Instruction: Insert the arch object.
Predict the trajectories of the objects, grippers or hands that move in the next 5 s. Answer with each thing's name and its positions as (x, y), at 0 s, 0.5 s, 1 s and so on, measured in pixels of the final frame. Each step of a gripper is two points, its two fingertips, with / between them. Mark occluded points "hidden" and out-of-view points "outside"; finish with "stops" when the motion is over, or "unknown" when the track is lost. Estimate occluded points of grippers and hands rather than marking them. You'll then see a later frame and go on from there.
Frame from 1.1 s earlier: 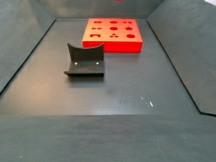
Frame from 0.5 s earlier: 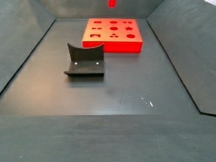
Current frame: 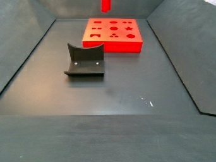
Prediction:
red arch peg: (106, 6) (101, 8) (94, 11) (88, 11) (83, 12) (80, 12) (79, 14) (81, 14) (84, 14) (83, 14) (83, 15)

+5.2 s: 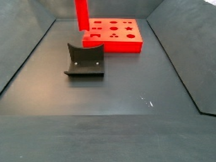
red arch peg: (82, 15) (87, 16) (91, 17) (93, 18) (94, 18) (93, 16) (92, 17) (94, 18) (96, 18) (97, 18) (99, 22)
robot gripper: outside outside (90, 3)/(91, 1) (91, 3)/(91, 1) (91, 2)/(92, 1) outside (90, 3)/(91, 1) (93, 4)/(93, 2) (95, 3)/(96, 1) (96, 3)/(96, 1) (98, 13)/(98, 11)

